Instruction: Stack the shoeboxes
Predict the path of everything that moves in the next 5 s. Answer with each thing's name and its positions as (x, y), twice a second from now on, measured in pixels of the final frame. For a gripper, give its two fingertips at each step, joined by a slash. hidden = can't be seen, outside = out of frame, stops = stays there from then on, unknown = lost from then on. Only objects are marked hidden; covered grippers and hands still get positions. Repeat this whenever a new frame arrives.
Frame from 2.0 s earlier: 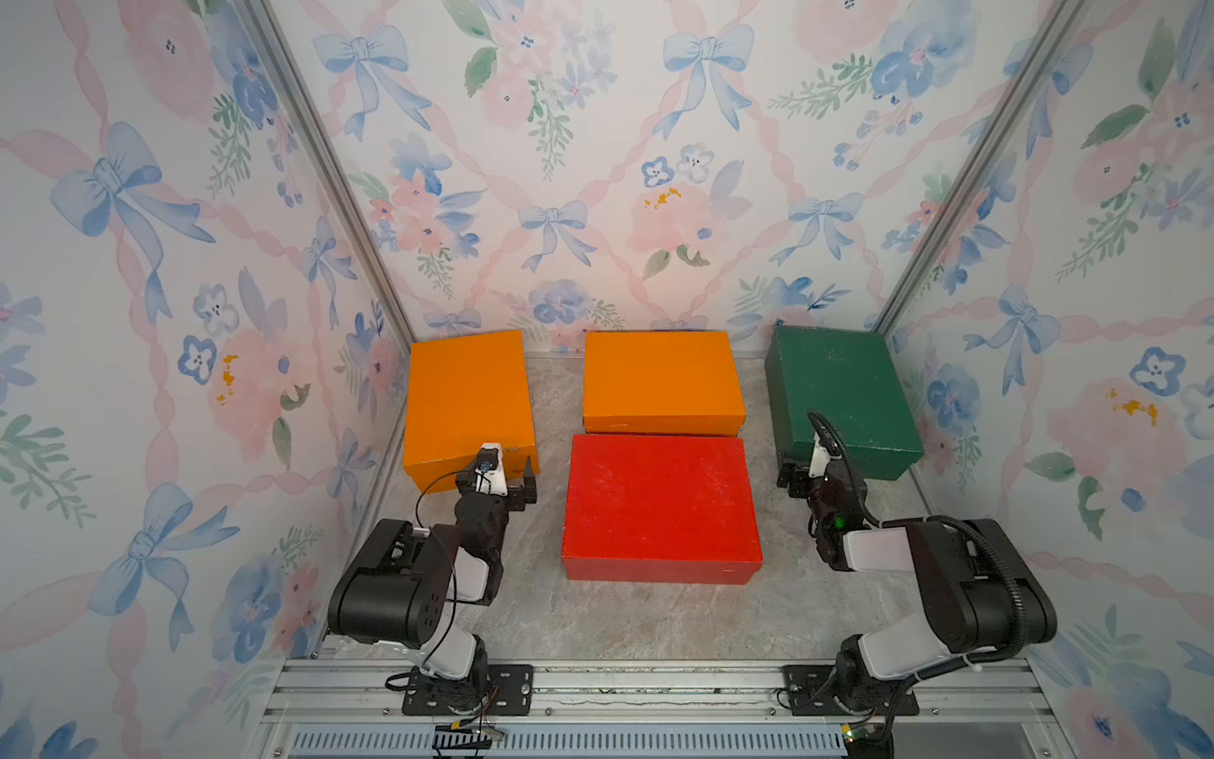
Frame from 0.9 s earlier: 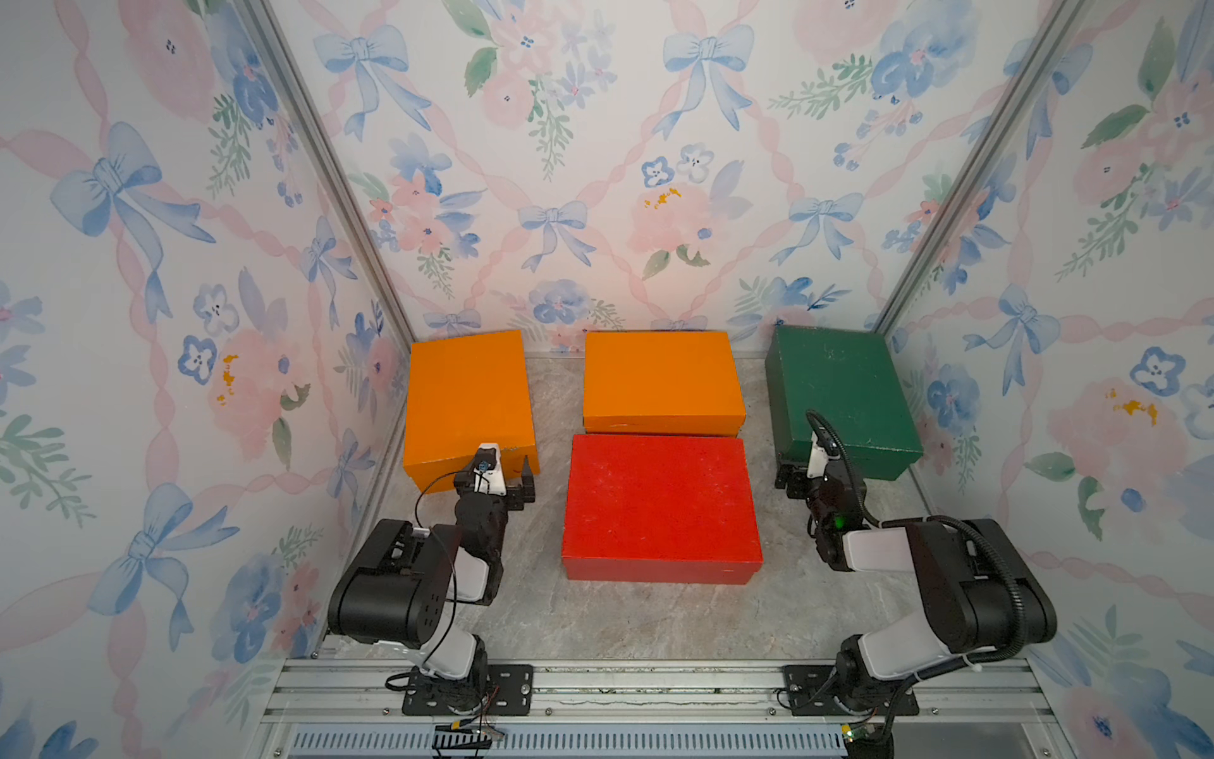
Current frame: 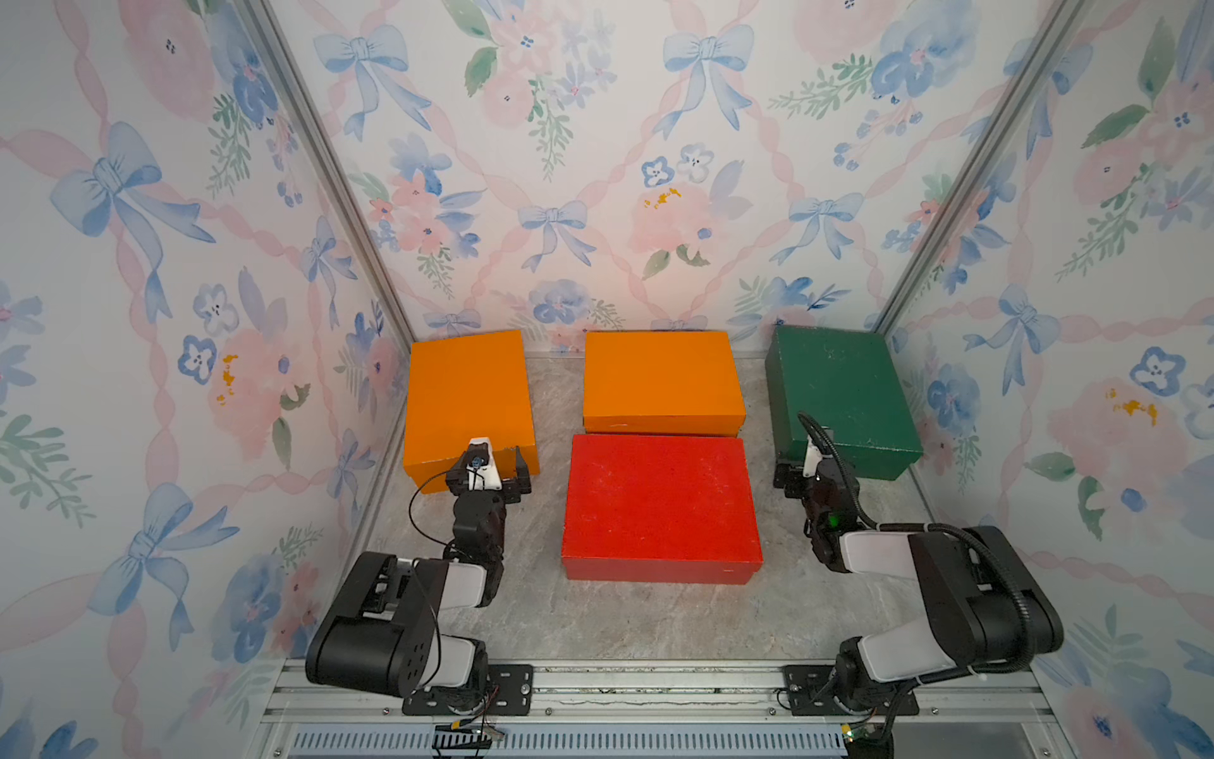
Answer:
robot's left gripper: (469, 453)/(519, 449) (482, 434)/(534, 428) (534, 448)/(585, 448) (548, 464)/(596, 463) (548, 473)/(593, 471) (556, 490)/(599, 487) (558, 494)/(599, 491) (562, 503)/(603, 499) (567, 506)/(606, 503) stops
robot's right gripper: (781, 454)/(829, 456) (786, 414)/(840, 416) (784, 435)/(836, 444) (766, 451)/(813, 460) (743, 472)/(785, 479) (733, 486)/(772, 495) (727, 496)/(764, 507) (722, 499)/(757, 510) (720, 500)/(752, 511) stops

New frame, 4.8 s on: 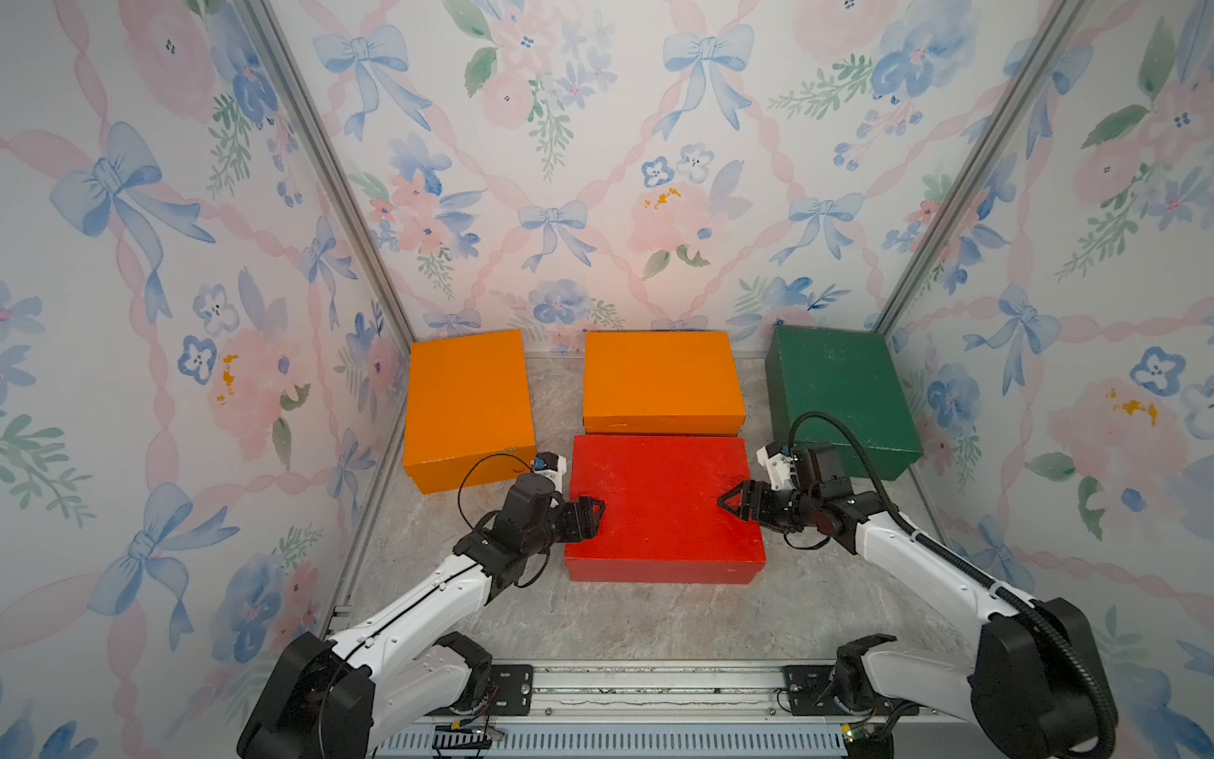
red shoebox: (664, 507) (664, 507) (665, 504) (669, 499) (673, 494) (673, 489) (676, 478) (681, 463) (684, 453) (686, 446) (689, 438)
robot's left gripper: (571, 509)/(604, 506) (572, 509)/(603, 506) (575, 505)/(605, 502) (575, 501)/(605, 498) (578, 495)/(608, 492) (578, 488)/(608, 485) (579, 474)/(609, 471) (583, 463)/(613, 460) (587, 453)/(617, 450) (591, 443)/(622, 440) (594, 438)/(625, 435)
robot's right gripper: (720, 502)/(744, 511) (720, 502)/(744, 511) (724, 493)/(748, 503) (725, 489)/(749, 499) (730, 483)/(755, 492) (731, 479)/(755, 489) (733, 465)/(758, 474) (739, 453)/(764, 462) (741, 444)/(767, 454) (744, 434)/(770, 444) (745, 426)/(771, 437)

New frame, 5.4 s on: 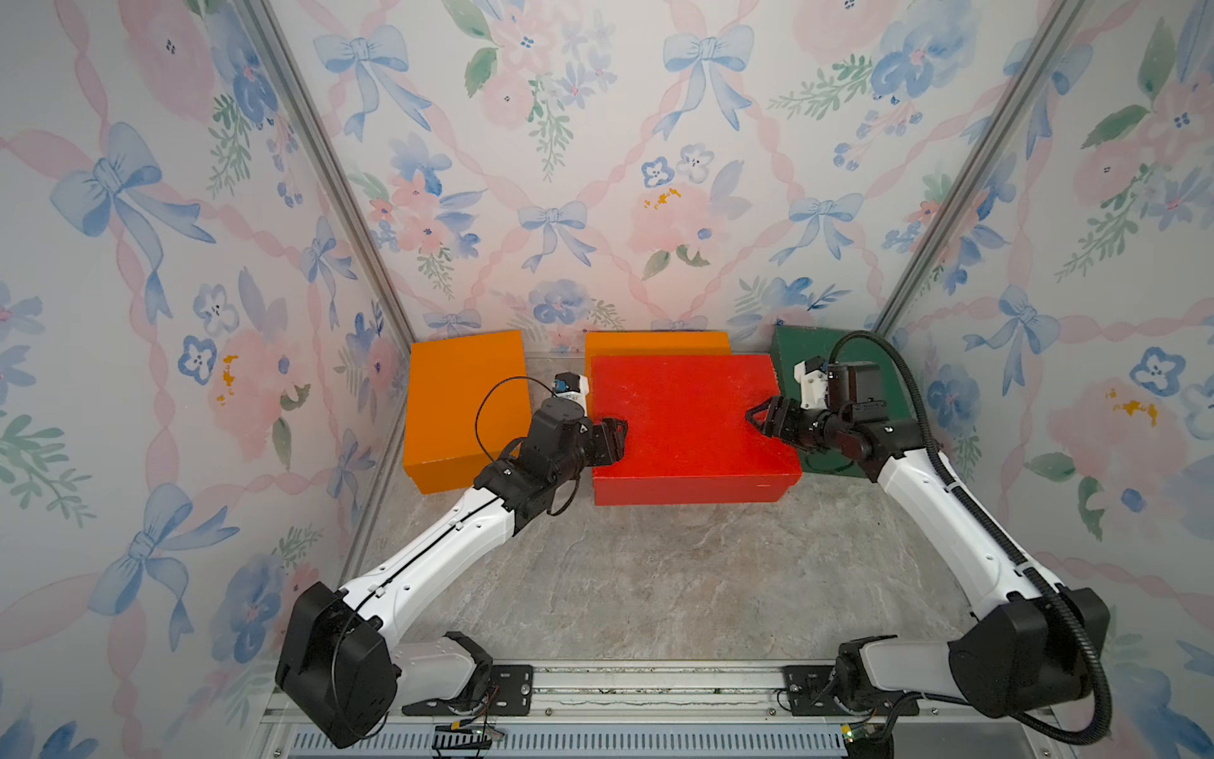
red shoebox: (692, 429) (687, 411) (682, 395) (679, 382) (676, 371) (673, 361) (670, 352) stops
robot's left gripper: (598, 429)/(629, 425) (594, 409)/(625, 405) (592, 391)/(622, 386) (590, 381)/(618, 374) (589, 363)/(617, 357) (588, 353)/(615, 346) (586, 348)/(612, 341) (585, 347)/(609, 339) (586, 350)/(614, 341) (584, 342)/(616, 332) (585, 343)/(620, 331)
robot's right gripper: (746, 415)/(772, 426) (741, 398)/(765, 410) (735, 386)/(758, 399) (730, 372)/(752, 386) (729, 354)/(750, 369) (727, 339)/(746, 354) (724, 333)/(743, 349) (722, 328)/(740, 344) (724, 325)/(741, 344) stops

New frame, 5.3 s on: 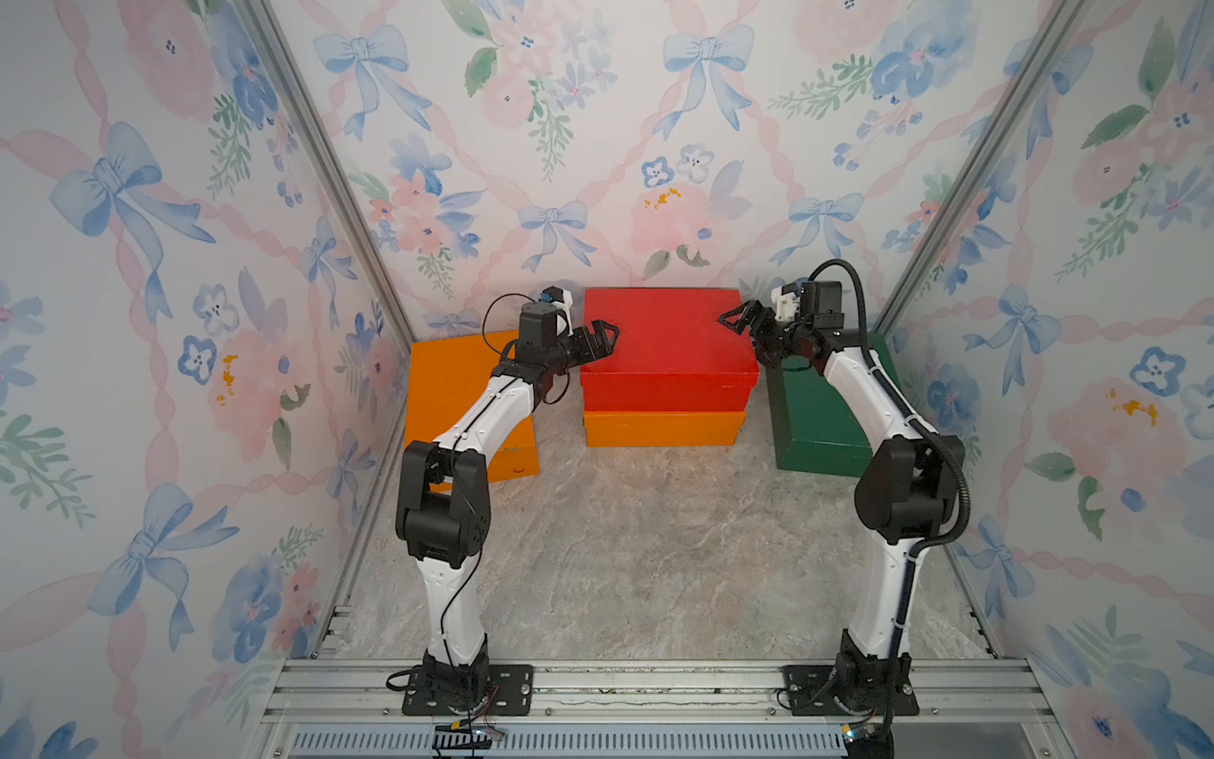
robot's left gripper: (583, 342)/(618, 330) (581, 340)/(615, 328) (574, 329)/(608, 317) (555, 337)/(591, 324) (518, 368)/(557, 352) (493, 414)/(531, 393) (479, 438)/(516, 414) (480, 446)/(517, 421) (494, 446)/(532, 422) (476, 446)/(516, 420) (478, 444)/(518, 420)
robot's right gripper: (721, 318)/(743, 345) (727, 324)/(751, 350) (734, 325)/(759, 351) (748, 323)/(774, 348) (760, 346)/(789, 371) (755, 369)/(790, 386) (752, 391)/(788, 408) stops

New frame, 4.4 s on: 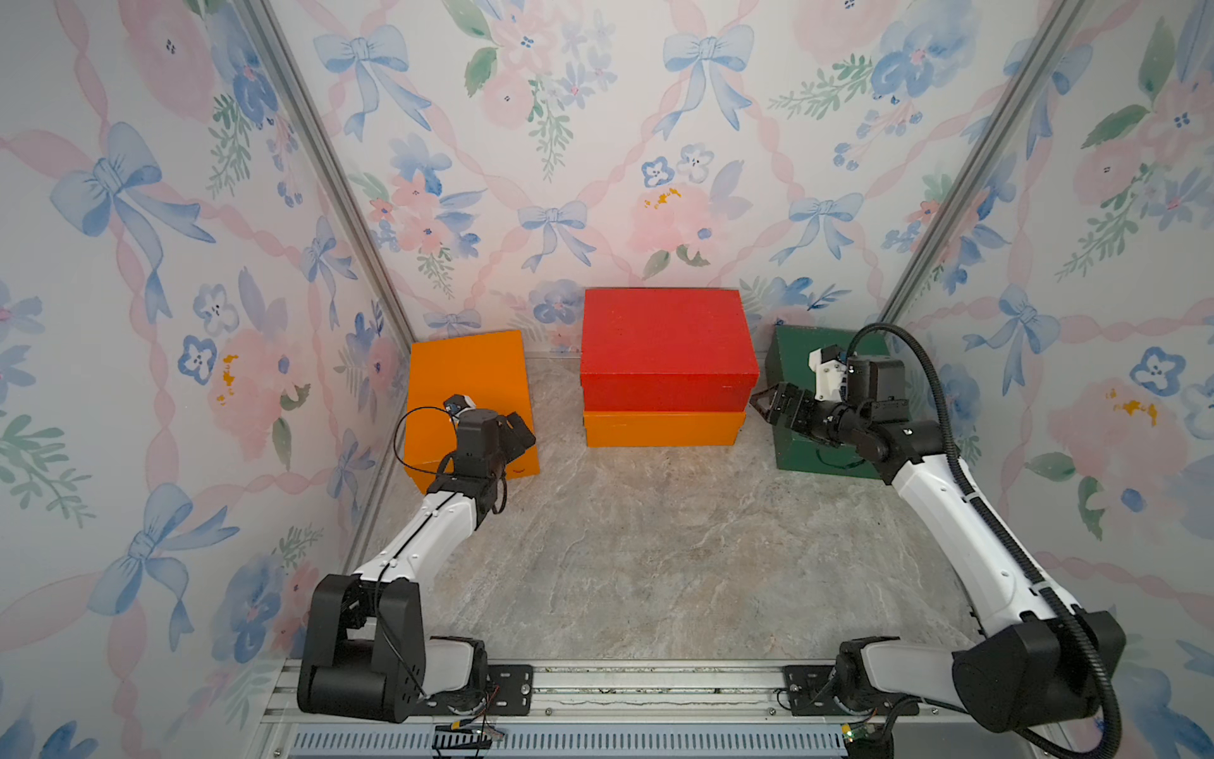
robot's left gripper: (481, 446)/(520, 420) (476, 444)/(516, 419) (489, 447)/(530, 424) (498, 454)/(539, 432) (515, 439)/(556, 419) (523, 427)/(563, 407) (523, 435)/(564, 416) (534, 466)/(574, 447) (479, 411)/(519, 386) (470, 420)/(507, 395) (489, 440)/(528, 416)
robot's right gripper: (754, 399)/(790, 415) (755, 398)/(792, 414) (758, 403)/(794, 418) (764, 405)/(800, 421) (771, 405)/(807, 422) (774, 405)/(811, 422) (778, 404)/(815, 420) (781, 405)/(817, 422) stops

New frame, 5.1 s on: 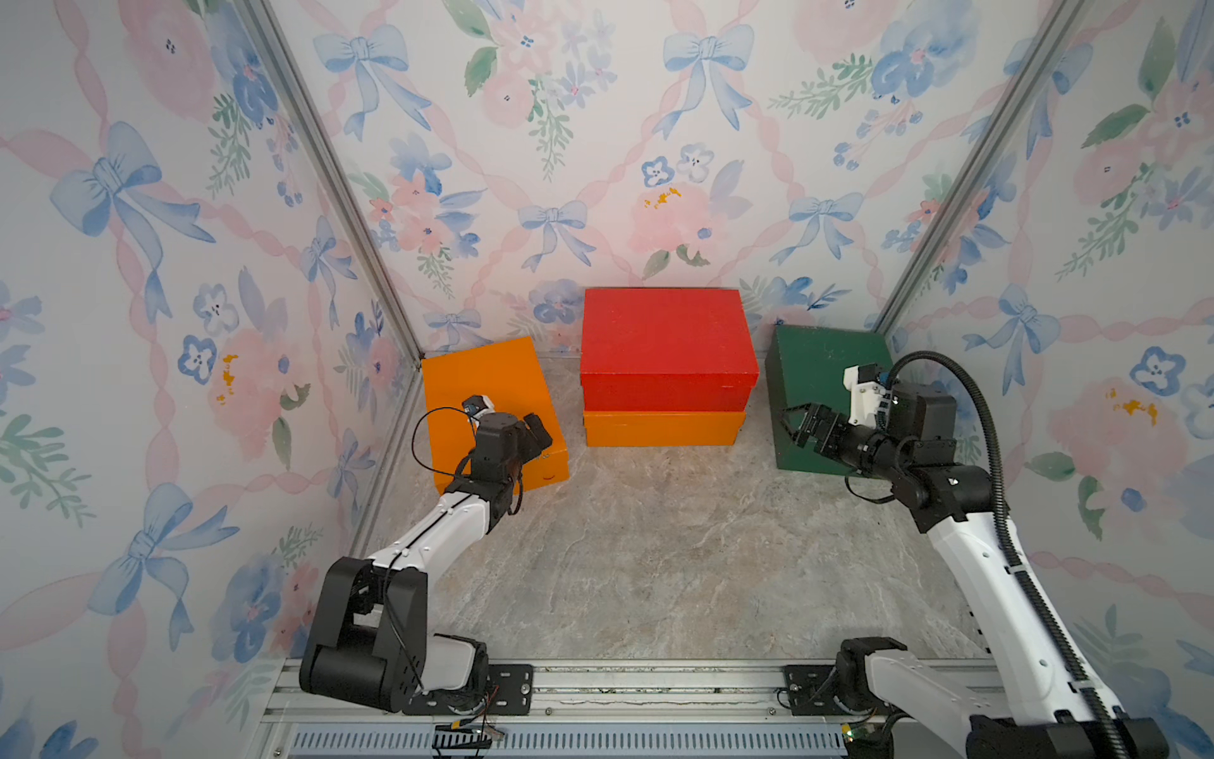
orange shoebox: (493, 421) (503, 444) (506, 478) (505, 497) (505, 497) (516, 501) (566, 501) (601, 504) stops
robot's left gripper: (500, 445)/(539, 422) (538, 469)/(576, 447) (589, 486)/(628, 467) (561, 472)/(602, 451) (548, 488)/(590, 470) (587, 499)/(628, 486) (638, 503)/(681, 494) (680, 508)/(724, 499) (685, 483)/(733, 478) (550, 424)/(592, 405) (494, 443)/(533, 417)
robot's right gripper: (779, 414)/(815, 430) (782, 413)/(818, 428) (784, 416)/(819, 431) (785, 416)/(822, 431) (778, 420)/(815, 433) (769, 422)/(806, 434) (770, 421)/(807, 434) (774, 423)/(812, 436) (788, 427)/(828, 441) (771, 454)/(810, 465) (728, 501)/(765, 506)

